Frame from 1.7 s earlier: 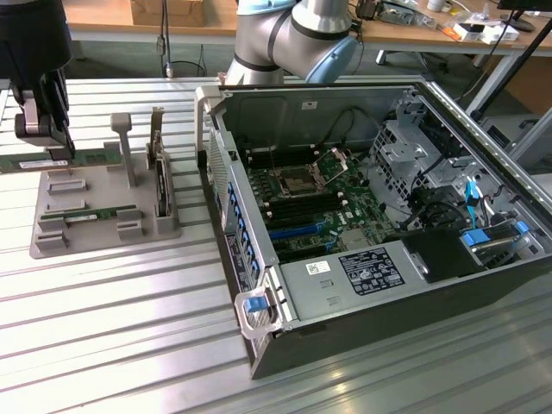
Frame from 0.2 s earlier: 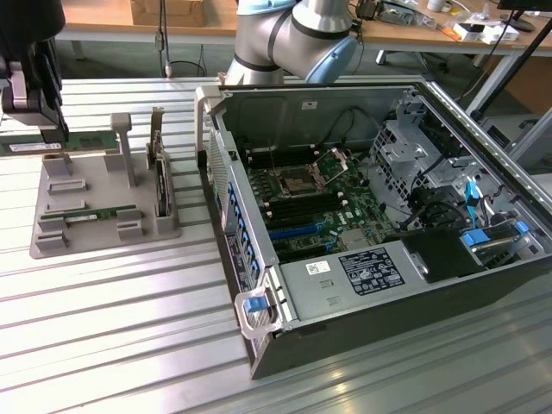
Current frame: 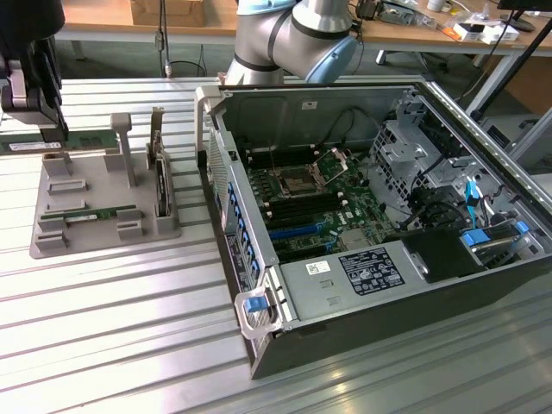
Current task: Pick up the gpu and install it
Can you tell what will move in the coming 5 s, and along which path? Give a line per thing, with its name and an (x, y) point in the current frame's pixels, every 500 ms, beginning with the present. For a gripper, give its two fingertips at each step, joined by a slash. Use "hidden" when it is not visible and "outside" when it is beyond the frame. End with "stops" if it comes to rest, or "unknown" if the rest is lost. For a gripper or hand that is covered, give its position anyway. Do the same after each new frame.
green RAM stick: (51, 142) (48, 134) (44, 125) (40, 115) (37, 106) (34, 98) (31, 90) (29, 83) (26, 75) (23, 67) (23, 66)
gripper: (56, 134)/(56, 135) (53, 127)/(53, 128) (49, 117)/(49, 119) (46, 107)/(45, 109) (42, 98)/(42, 100) (39, 90)/(39, 91) (36, 83)/(36, 84) (32, 72)/(31, 74) (29, 64)/(28, 65) (26, 58)/(26, 59) (26, 58)/(26, 59)

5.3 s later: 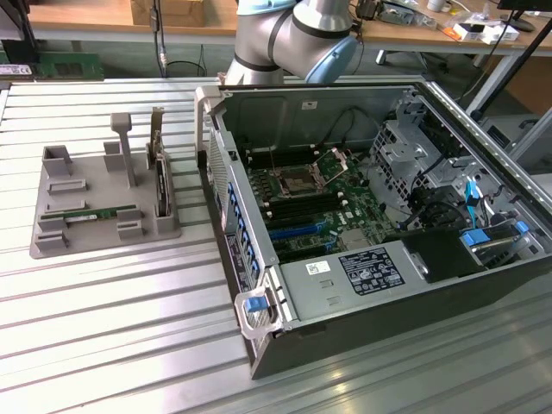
green RAM stick: (23, 66) (27, 70) (33, 79) (40, 92) (51, 97) (60, 99) (66, 100) (75, 102) (82, 104) (89, 104) (97, 105)
gripper: (27, 59)/(27, 60) (33, 62)/(33, 63) (38, 73)/(38, 74) (48, 88)/(48, 89) (62, 90)/(62, 92) (71, 92)/(71, 93) (76, 93)/(76, 95) (83, 95)/(83, 96) (91, 96)/(91, 97) (98, 97)/(98, 99) (106, 98)/(106, 99)

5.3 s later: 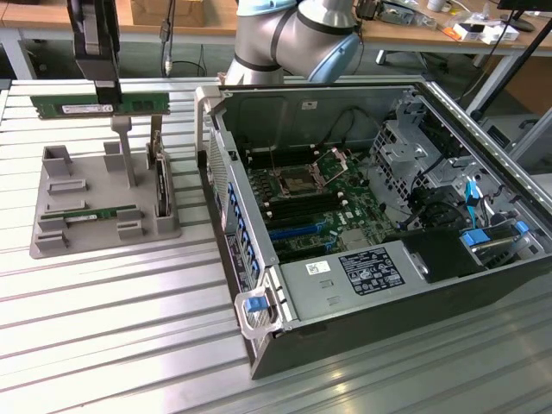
green RAM stick: (102, 105) (111, 106) (119, 106) (126, 107) (134, 107) (141, 107) (149, 107) (157, 108) (165, 108) (173, 109) (182, 109)
gripper: (112, 99)/(112, 100) (120, 99)/(120, 100) (128, 100)/(128, 101) (135, 100)/(135, 101) (143, 100)/(143, 101) (149, 101)/(149, 102) (157, 101)/(158, 102) (165, 101)/(165, 102) (173, 102)/(173, 103) (181, 102)/(181, 103) (189, 103)/(189, 104)

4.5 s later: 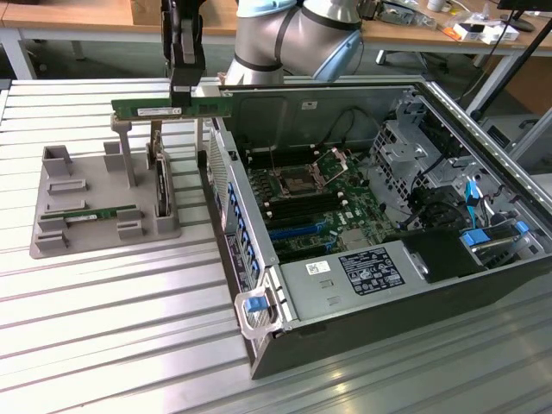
green RAM stick: (173, 109) (182, 109) (189, 109) (194, 109) (200, 110) (206, 111) (213, 111) (220, 111) (226, 112) (232, 112) (238, 112)
gripper: (181, 102)/(181, 103) (189, 103)/(189, 104) (196, 103)/(196, 104) (201, 104)/(201, 105) (207, 104)/(207, 105) (213, 105)/(213, 106) (220, 105)/(220, 106) (226, 105)/(227, 106) (233, 106)/(233, 107) (238, 106)/(238, 107) (244, 107)/(244, 108)

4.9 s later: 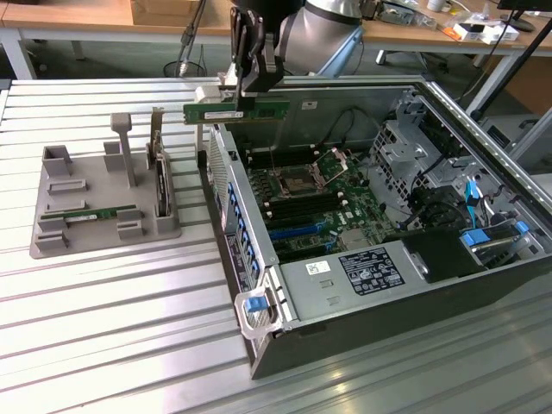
green RAM stick: (237, 112) (244, 113) (250, 113) (256, 113) (262, 114) (266, 114) (270, 114) (274, 114) (278, 115) (283, 115) (289, 115)
gripper: (243, 107)/(243, 107) (247, 107)/(248, 108) (255, 107)/(255, 108) (261, 108)/(261, 109) (266, 108)/(267, 109) (271, 108)/(271, 109) (276, 109)/(276, 110) (279, 109)/(280, 110) (285, 109)/(285, 110) (290, 110)/(290, 111) (297, 110)/(297, 111)

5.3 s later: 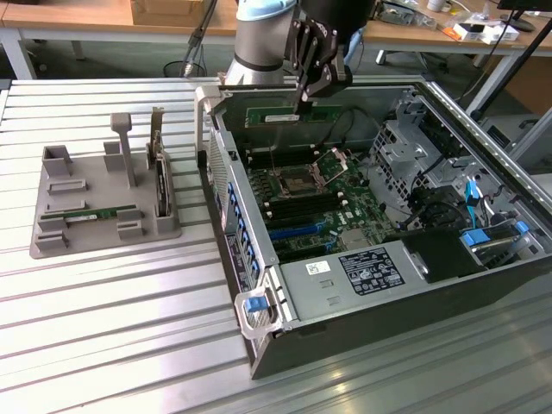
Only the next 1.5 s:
green RAM stick: (293, 116) (300, 116) (306, 116) (312, 116)
gripper: (300, 110)/(300, 111) (305, 110)/(305, 111) (312, 111)/(313, 112) (319, 111)/(320, 112)

